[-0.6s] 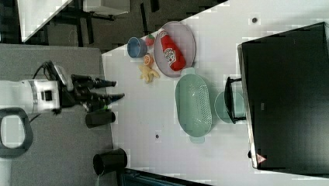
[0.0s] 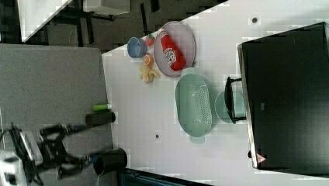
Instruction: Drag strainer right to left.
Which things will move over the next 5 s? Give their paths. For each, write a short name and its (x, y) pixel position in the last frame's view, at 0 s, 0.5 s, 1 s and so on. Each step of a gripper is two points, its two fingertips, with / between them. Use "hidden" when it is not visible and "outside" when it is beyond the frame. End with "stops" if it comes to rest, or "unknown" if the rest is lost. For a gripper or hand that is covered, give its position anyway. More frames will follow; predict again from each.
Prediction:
green oval strainer: (193, 105) (193, 105) (193, 105) (193, 106) (190, 108) (186, 111) (182, 113) (174, 117) (166, 119) (160, 120) (152, 118)
black robot gripper: (94, 126)/(106, 152) (127, 114)/(136, 137) (160, 102)/(166, 123) (188, 91)/(192, 110) (186, 96)/(190, 115) (184, 100)/(187, 119) (181, 105)/(184, 124) (171, 107)/(172, 126) (163, 109)/(164, 128) (157, 110)/(158, 128) (148, 109)/(149, 127)

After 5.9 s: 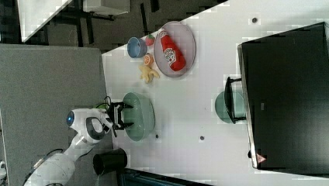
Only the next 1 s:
black robot gripper: (133, 107)/(134, 124) (121, 103)/(123, 122) (109, 98)/(112, 120)

